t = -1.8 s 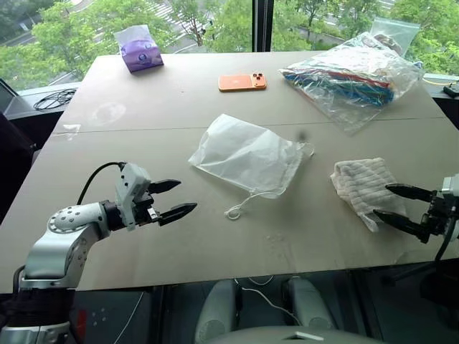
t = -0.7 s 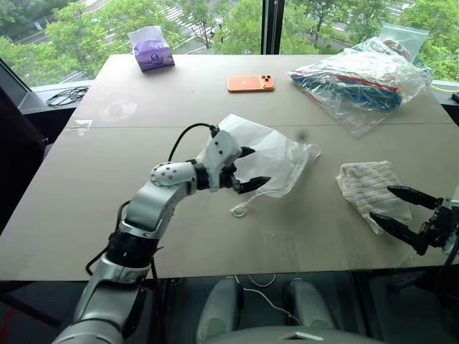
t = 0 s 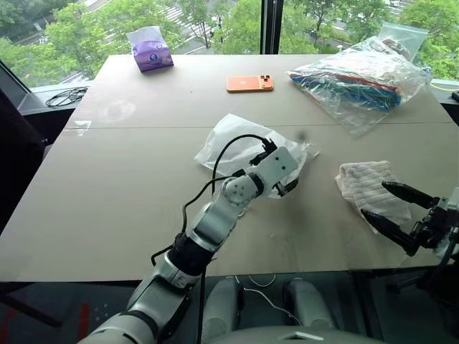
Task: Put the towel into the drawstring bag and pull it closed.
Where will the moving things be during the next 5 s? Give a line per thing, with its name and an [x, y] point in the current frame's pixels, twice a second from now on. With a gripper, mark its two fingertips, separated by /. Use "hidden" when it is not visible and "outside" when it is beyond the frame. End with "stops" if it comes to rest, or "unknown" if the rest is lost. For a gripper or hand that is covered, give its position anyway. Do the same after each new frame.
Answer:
white drawstring bag: [255, 156] [253, 149] [251, 143] [240, 131] [238, 133] [237, 135] [241, 122] [245, 109] [244, 106] [248, 128] [249, 142]
beige quilted towel: [370, 191] [370, 191] [370, 191] [370, 191] [347, 188] [343, 188] [313, 180] [283, 172] [268, 160] stops
left gripper: [277, 159]/[298, 180] [270, 153]/[283, 164] [263, 146]/[267, 149] [247, 129]/[250, 131] [245, 130]/[247, 132] [246, 133]/[249, 135] [257, 143]/[259, 145] [268, 152]/[270, 155] [266, 147]/[268, 150] [269, 138]/[270, 140] [268, 133]/[269, 135]
right gripper: [381, 183]/[360, 209] [382, 182]/[361, 209] [384, 181]/[363, 208] [404, 183]/[379, 189] [367, 185]/[343, 191] [349, 189]/[346, 192] [313, 176]/[311, 179] [278, 163]/[276, 166] [262, 153]/[260, 156] [264, 160]/[261, 162] [288, 158]/[279, 165]

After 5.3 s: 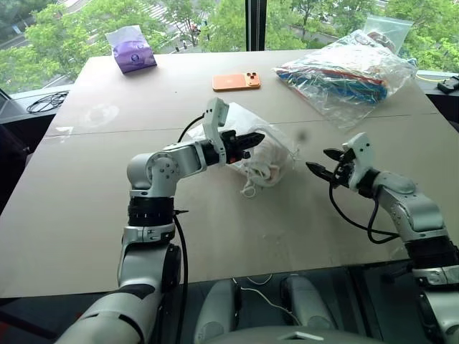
white drawstring bag: [247, 143] [252, 144] [253, 142] [261, 136] [258, 135] [262, 130] [279, 104] [291, 82] [267, 90] [183, 147] [183, 147]
beige quilted towel: [264, 160] [268, 160] [269, 158] [276, 153] [277, 152] [278, 147] [285, 116] [289, 91] [275, 98] [172, 148] [172, 148]
left gripper: [264, 135]/[265, 137] [263, 136]/[263, 138] [262, 139]/[263, 141] [263, 149]/[265, 153] [250, 173]/[259, 185] [245, 165]/[250, 173] [199, 96]/[204, 101] [154, 38]/[158, 39] [108, 48]/[113, 49] [130, 81]/[138, 80] [117, 107]/[139, 106]
right gripper: [323, 150]/[306, 163] [300, 155]/[284, 166] [304, 150]/[301, 153] [323, 121]/[320, 124] [323, 133]/[320, 135] [328, 122]/[325, 125] [354, 97]/[350, 100] [381, 75]/[377, 78] [420, 72]/[416, 74] [427, 95]/[421, 98] [344, 129]/[328, 130]

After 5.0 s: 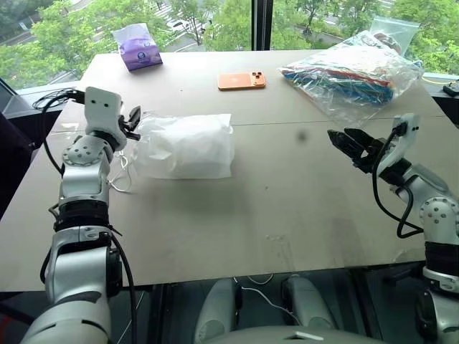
white drawstring bag: [183, 147] [200, 145] [250, 135] [253, 143] [250, 146] [248, 148] [255, 142] [273, 128] [291, 114] [306, 113] [298, 116]
beige quilted towel: [172, 148] [190, 145] [253, 140] [254, 151] [252, 153] [250, 155] [258, 149] [278, 135] [297, 121] [311, 120] [298, 125]
left gripper: [117, 107]/[139, 106] [138, 156]/[145, 163] [233, 151]/[251, 168] [220, 174]/[235, 192] [212, 175]/[223, 196] [202, 163]/[214, 185] [173, 152]/[184, 172] [152, 130]/[161, 142] [132, 109]/[137, 111] [129, 115]/[134, 116] [252, 124]/[266, 134]
right gripper: [344, 129]/[328, 130] [341, 135]/[323, 138] [326, 154]/[308, 161] [294, 175]/[277, 194] [284, 178]/[273, 193] [285, 181]/[283, 185] [298, 173]/[296, 176] [325, 150]/[323, 152] [352, 127]/[349, 129] [347, 125]/[344, 127] [321, 131]/[318, 134]

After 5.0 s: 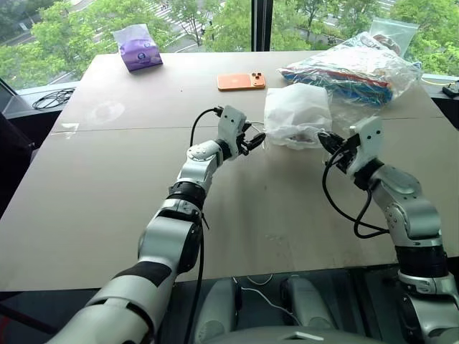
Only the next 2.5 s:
white drawstring bag: [298, 116] [298, 116] [298, 116] [295, 115] [283, 109] [279, 110]
beige quilted towel: [298, 125] [298, 125] [298, 125] [295, 123] [282, 113] [278, 113]
left gripper: [252, 124]/[266, 134] [258, 132]/[273, 142] [264, 133]/[278, 143] [242, 126]/[246, 128] [188, 109]/[192, 110] [170, 105]/[174, 107]
right gripper: [321, 131]/[318, 134] [323, 134]/[320, 137] [325, 137]/[323, 139] [336, 134]/[333, 136] [362, 125]/[359, 128] [374, 123]/[370, 125]

